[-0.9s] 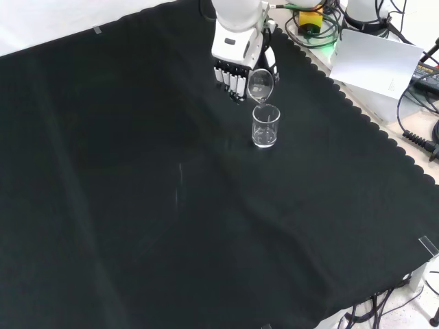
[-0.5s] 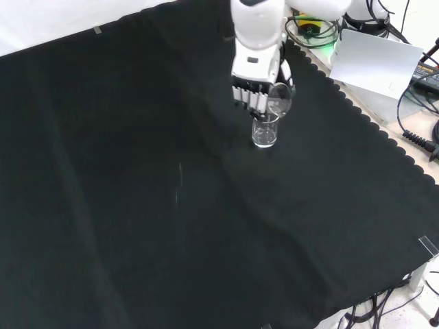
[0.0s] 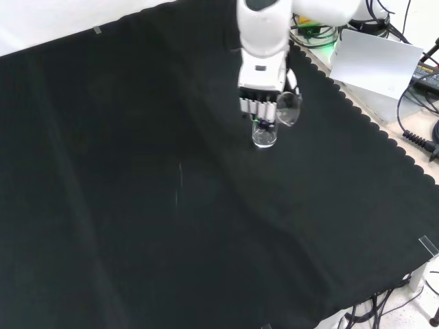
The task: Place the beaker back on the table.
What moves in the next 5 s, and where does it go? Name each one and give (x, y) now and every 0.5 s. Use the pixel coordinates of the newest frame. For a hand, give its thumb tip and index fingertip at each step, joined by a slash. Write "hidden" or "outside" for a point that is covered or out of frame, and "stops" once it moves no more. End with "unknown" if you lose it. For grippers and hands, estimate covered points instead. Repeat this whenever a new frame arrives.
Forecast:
clear glass beaker with spout: (287, 110) (246, 92) (219, 85) (213, 93) (207, 102) (198, 109) (189, 117) (182, 123) (179, 127) (177, 130) (177, 132)
five-fingered robot hand: (299, 103)/(270, 128) (263, 92)/(229, 107) (239, 89)/(202, 97) (234, 98)/(196, 104) (228, 106)/(190, 111) (219, 114)/(181, 118) (210, 122)/(172, 126) (204, 128)/(165, 132) (200, 131)/(161, 136) (197, 134)/(159, 139) (197, 135)/(159, 139)

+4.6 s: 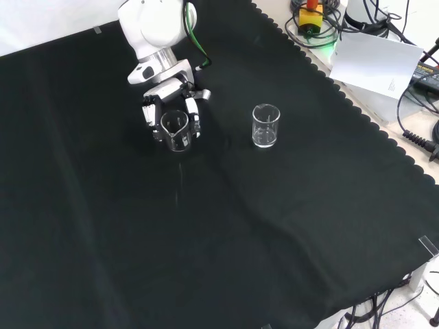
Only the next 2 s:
five-fingered robot hand: (197, 135)/(158, 139) (197, 135)/(159, 139) (196, 136)/(160, 140) (194, 132)/(154, 137) (193, 112)/(146, 114)

